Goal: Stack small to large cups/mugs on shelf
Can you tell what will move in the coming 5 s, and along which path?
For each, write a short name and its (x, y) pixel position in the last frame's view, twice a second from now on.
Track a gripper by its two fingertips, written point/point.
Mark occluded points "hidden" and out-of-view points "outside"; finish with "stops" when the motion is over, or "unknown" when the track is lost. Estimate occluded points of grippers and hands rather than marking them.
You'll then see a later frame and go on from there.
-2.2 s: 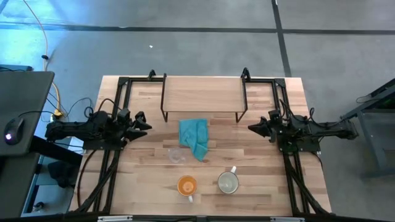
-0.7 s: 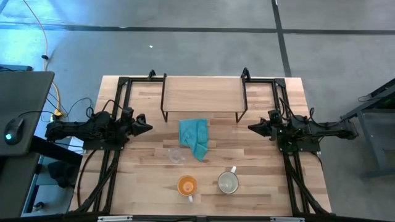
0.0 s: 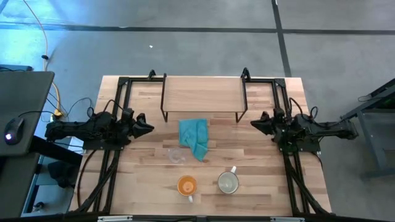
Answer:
robot's left gripper: (154, 128)/(153, 130) (154, 127)/(153, 128) (151, 123)/(150, 125) (148, 126)/(147, 128) (153, 133)/(152, 134) stops
robot's right gripper: (251, 123)/(250, 122) (252, 120)/(252, 119) (258, 113)/(258, 111) (230, 118)/(230, 116) (203, 135)/(202, 132) (192, 140)/(193, 137) (185, 142)/(186, 139) (179, 151)/(180, 149) (182, 151)/(183, 148) (184, 158)/(185, 155) (184, 159)/(185, 156)

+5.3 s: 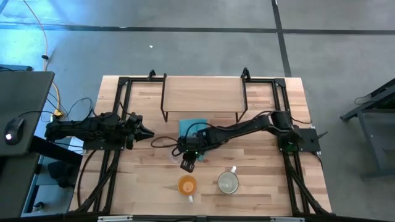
clear plastic cup: (177, 155) (177, 155) (177, 155) (177, 155) (177, 155) (175, 152) (180, 139) (188, 129) (191, 126) (202, 113) (207, 97)
robot's right gripper: (184, 160)/(185, 156) (184, 160)/(185, 156) (184, 161)/(185, 157) (183, 159)/(183, 158) (183, 159)/(183, 159) (183, 153)/(183, 152) (188, 137)/(188, 137) (197, 128)/(197, 128) (200, 125)/(200, 125) (211, 113)/(211, 113) (214, 100)/(214, 100)

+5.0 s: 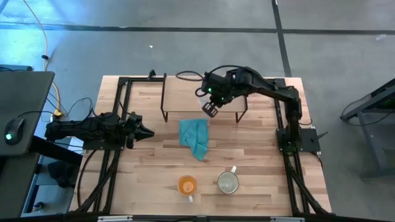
clear plastic cup: (207, 97) (211, 83) (212, 80) (215, 84) (218, 84) (219, 84) (221, 82) (224, 80) (230, 84) (232, 91) (232, 87)
robot's right gripper: (214, 100)/(214, 100) (218, 89)/(218, 89) (219, 89)/(219, 89) (223, 90)/(223, 90) (227, 87)/(227, 87) (227, 87)/(227, 87) (226, 84)/(226, 84) (233, 81)/(233, 81) (242, 87)/(242, 87) (241, 98)/(241, 98) (241, 92)/(241, 92)

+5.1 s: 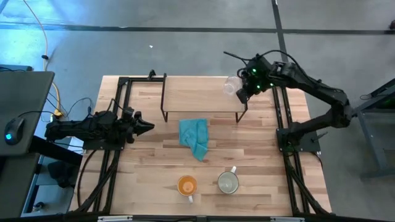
clear plastic cup: (232, 86) (231, 89) (231, 90) (231, 90) (230, 91) (230, 93) stops
robot's left gripper: (155, 126)/(154, 127) (155, 126)/(154, 128) (155, 127)/(155, 128) (155, 127)/(155, 128) (155, 127)/(155, 128) (155, 127)/(155, 128) (155, 127)/(155, 128) (155, 127)/(155, 128) (155, 127)/(155, 128) (155, 127)/(155, 128) (153, 137)/(152, 139)
robot's right gripper: (240, 92)/(240, 92) (238, 94)/(238, 94) (239, 95)/(239, 95) (239, 94)/(239, 94) (236, 97)/(236, 97) (236, 96)/(236, 95) (236, 97)/(237, 96) (234, 96)/(236, 95) (233, 96)/(235, 95) (233, 93)/(236, 91) (235, 105)/(237, 101)

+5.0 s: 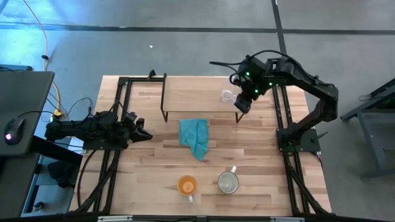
robot's left gripper: (153, 137)/(152, 139) (149, 146)/(148, 147) (156, 160)/(154, 162) (170, 167)/(169, 169) (174, 177)/(173, 179) (178, 179)/(178, 182) (179, 181)/(180, 183) (183, 178)/(183, 181) stops
robot's right gripper: (235, 105)/(237, 101) (229, 114)/(231, 109) (232, 113)/(233, 108) (234, 114)/(236, 108) (237, 115)/(239, 109) (246, 104)/(247, 97) (249, 102)/(251, 96) (246, 103)/(248, 97) stops

